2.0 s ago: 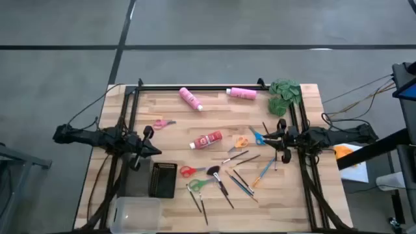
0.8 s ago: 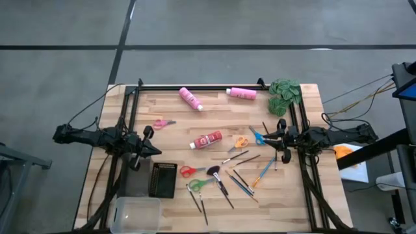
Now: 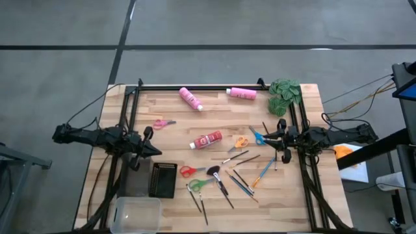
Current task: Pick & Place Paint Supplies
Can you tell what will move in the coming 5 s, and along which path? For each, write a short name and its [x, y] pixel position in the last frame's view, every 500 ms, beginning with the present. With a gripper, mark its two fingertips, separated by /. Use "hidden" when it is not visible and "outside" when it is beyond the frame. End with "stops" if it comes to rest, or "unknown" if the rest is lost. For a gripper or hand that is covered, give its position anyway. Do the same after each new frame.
robot's left gripper: [162, 154]/[162, 154] [163, 151]/[163, 151] [156, 139]/[156, 139] [183, 145]/[183, 145] [196, 139]/[196, 139] [200, 138]/[200, 139] [199, 135]/[199, 137] [197, 130]/[198, 132] [197, 126]/[201, 139] [198, 133]/[203, 146] [199, 136]/[203, 149]

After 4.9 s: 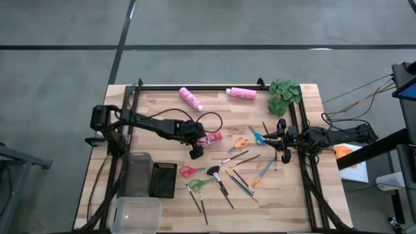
red paint bottle: [207, 140] [207, 140] [207, 140] [207, 140] [197, 130] [174, 133] [155, 145] [146, 156] [139, 166] [139, 170] [142, 172]
robot's left gripper: [198, 136]/[203, 149] [200, 139]/[203, 146] [201, 139]/[203, 146] [200, 139]/[203, 145] [191, 133]/[196, 139] [167, 140]/[174, 143] [151, 155]/[159, 155] [135, 169]/[144, 168] [133, 175]/[142, 174] [136, 178]/[145, 178] [137, 178]/[147, 179]

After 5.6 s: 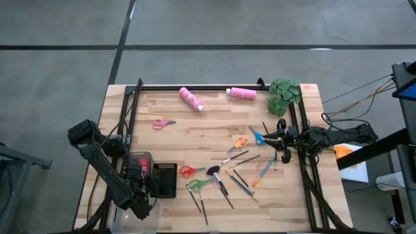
pink paint bottle: [190, 99] [190, 99] [190, 99] [190, 99] [190, 99] [190, 99] [190, 99] [189, 100] [190, 100] [192, 101] [187, 108]
robot's left gripper: [135, 178]/[148, 178] [141, 159]/[154, 159] [164, 129]/[174, 123] [190, 103]/[198, 96] [193, 107]/[201, 99] [190, 108]/[198, 100] [189, 108]/[197, 100] [188, 108]/[196, 103] [189, 107]/[194, 104] [190, 107]/[196, 105] [190, 113]/[197, 112]

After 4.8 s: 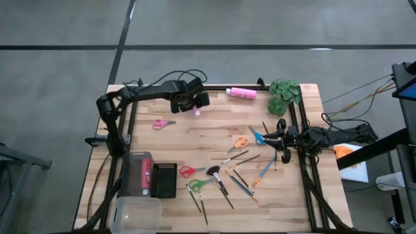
pink paint bottle: [194, 102] [178, 117] [162, 132] [142, 154] [133, 170] [134, 174] stops
robot's left gripper: [192, 109]/[199, 107] [183, 121]/[190, 122] [164, 144]/[172, 145] [138, 171]/[146, 171] [127, 178]/[136, 178] [128, 181]/[136, 181] [131, 183]/[138, 184] [131, 183]/[141, 183] [129, 183]/[142, 184] [133, 181]/[146, 179] [151, 158]/[162, 157]

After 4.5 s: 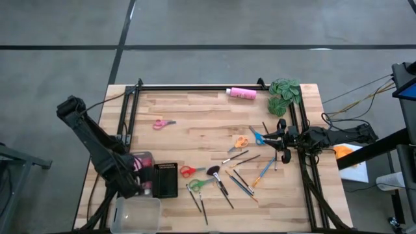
robot's left gripper: [133, 181]/[146, 179] [151, 158]/[162, 157] [170, 117]/[181, 123] [191, 102]/[199, 111] [204, 98]/[209, 109] stops
robot's right gripper: [263, 141]/[263, 137] [263, 141]/[263, 137] [263, 141]/[263, 137] [263, 141]/[263, 137] [263, 141]/[263, 137] [263, 141]/[263, 137] [263, 141]/[263, 137] [264, 140]/[263, 136] [265, 128]/[266, 124] [257, 130]/[257, 126] [246, 125]/[247, 122]

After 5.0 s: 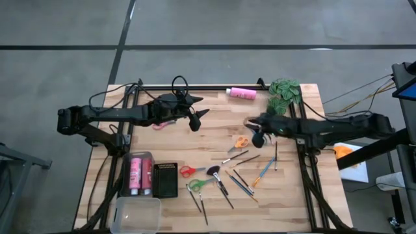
pink paint bottle: [242, 94] [242, 94] [242, 94] [242, 94] [243, 94] [244, 96] [243, 99] [230, 117] [215, 126] [206, 130] [203, 133]
robot's right gripper: [246, 125]/[247, 122] [241, 110]/[244, 103] [241, 98]/[244, 90] [239, 99]/[240, 90] [240, 102]/[242, 94] [240, 103]/[242, 96] [237, 105]/[239, 100] [225, 121]/[225, 117] [208, 130]/[208, 126] [199, 132]/[201, 128] [197, 138]/[199, 133]

